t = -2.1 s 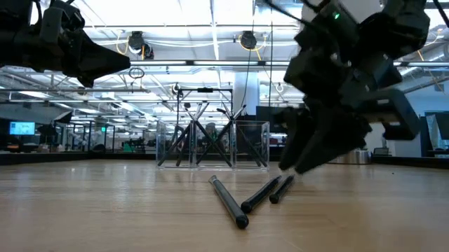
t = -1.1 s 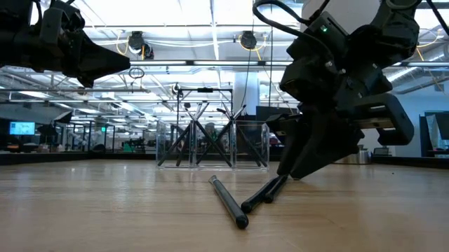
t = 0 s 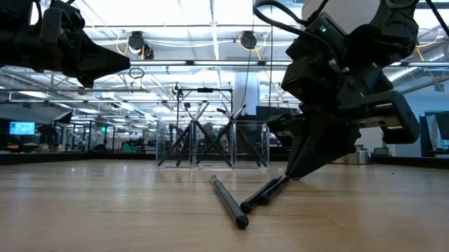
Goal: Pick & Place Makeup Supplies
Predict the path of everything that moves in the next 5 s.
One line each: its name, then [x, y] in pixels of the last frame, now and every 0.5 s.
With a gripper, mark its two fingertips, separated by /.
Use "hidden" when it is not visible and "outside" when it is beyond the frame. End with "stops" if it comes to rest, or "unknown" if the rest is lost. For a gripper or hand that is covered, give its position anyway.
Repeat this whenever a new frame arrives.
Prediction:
thin black makeup brush: [276, 189] [282, 177] [281, 168] [264, 156] [251, 147] [252, 148] [261, 167] stops
small-tipped black makeup brush: [260, 194] [260, 194] [257, 195] [245, 193] [234, 191] [224, 189] stops
robot's right gripper: [310, 174]/[310, 174] [306, 145]/[306, 145] [304, 126]/[304, 126] [290, 115]/[290, 115] [271, 94]/[271, 94] [270, 63]/[270, 63] [273, 23]/[273, 23] [306, 108]/[302, 108] [307, 139]/[301, 141] [306, 160]/[301, 160] [311, 163]/[306, 164]

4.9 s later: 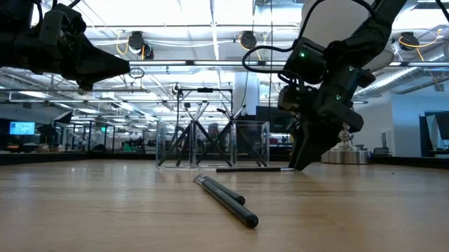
thin black makeup brush: [258, 169] [258, 169] [258, 169] [258, 169] [255, 169] [271, 162] [288, 155] [270, 69] [251, 62] [246, 69] [236, 92]
robot's right gripper: [309, 162]/[304, 162] [325, 171]/[319, 172] [326, 172]/[320, 172] [326, 173]/[325, 173] [335, 177]/[335, 177] [337, 157]/[337, 157] [333, 136]/[333, 136] [317, 65]/[317, 65] [296, 46]/[296, 46] [283, 48]/[283, 48] [273, 61]/[273, 61]

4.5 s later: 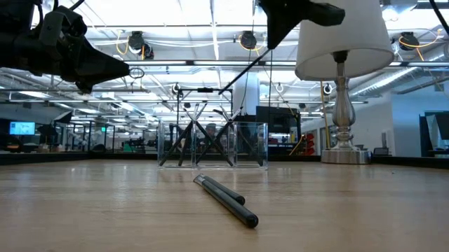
thin black makeup brush: [246, 69] [236, 92] [227, 115] [219, 134] stops
robot's left gripper: [130, 71]/[129, 67] [130, 71]/[129, 67] [130, 71]/[129, 67] [130, 71]/[129, 66] [130, 70]/[128, 66] [130, 71]/[128, 67] [129, 71]/[128, 67] [117, 82]/[112, 75] [95, 99]/[84, 92] [177, 88]/[177, 88] [218, 134]/[207, 135]
robot's right gripper: [283, 48]/[283, 48] [273, 61]/[273, 61] [266, 81]/[266, 81] [258, 102]/[258, 102] [265, 97]/[260, 95] [285, 22]/[283, 20] outside [312, 11]/[312, 11] [312, 26]/[312, 26] stops

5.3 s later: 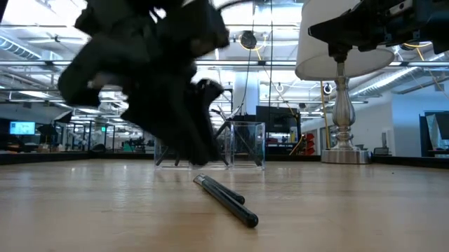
small-tipped black makeup brush: [222, 189] [230, 186] [239, 182] [242, 181] [242, 180] [242, 180] [241, 179] [235, 176] [231, 175] stops
black makeup brush with logo: [226, 201] [245, 196] [263, 190] [271, 188] stops
robot's left gripper: [218, 154]/[204, 158] [217, 175]/[202, 181] [227, 160]/[213, 163] [243, 136]/[233, 137] [239, 169]/[230, 174] [241, 188]/[233, 194] [217, 205]/[210, 209] [208, 207]/[203, 212] [202, 204]/[200, 209] [201, 205]/[195, 212] [194, 208]/[185, 213]

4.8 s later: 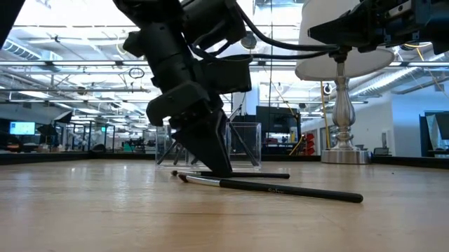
small-tipped black makeup brush: [230, 174] [230, 175] [230, 176] [224, 172] [212, 165] [221, 172] [237, 170] stops
robot's left gripper: [198, 210]/[191, 215] [186, 205]/[176, 209] [180, 218]/[179, 218] [190, 175]/[190, 175] [187, 162]/[187, 162] [190, 103]/[190, 103] [180, 100]/[178, 101] [168, 42]/[168, 42] [154, 55]/[152, 54] [148, 56]/[144, 53] [172, 136]/[154, 138]
robot's right gripper: [312, 31]/[312, 31] [312, 31]/[312, 31] [312, 31]/[312, 31] [312, 31]/[312, 31] [312, 31]/[312, 31] [312, 31]/[312, 31] [313, 34]/[313, 34] [319, 41]/[319, 41] [303, 93]/[303, 93] [291, 106]/[291, 106] [302, 103]/[302, 103]

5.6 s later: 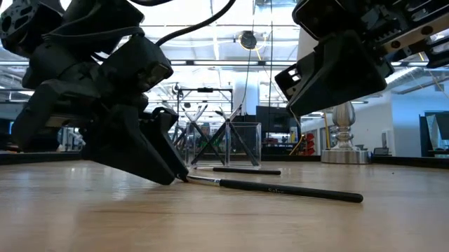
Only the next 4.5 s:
black makeup brush with logo: [271, 188] [271, 188] [271, 188] [272, 188] [250, 154] [208, 90] [184, 73] [173, 88] [165, 114] [168, 125]
robot's left gripper: [179, 185]/[164, 191] [180, 185]/[167, 191] [178, 207]/[167, 214] [165, 199]/[157, 203] [156, 204]/[156, 204] [144, 75]/[144, 75] [153, 39]/[153, 39] [149, 53]/[149, 53] [146, 78]/[146, 78] [150, 93]/[150, 93]

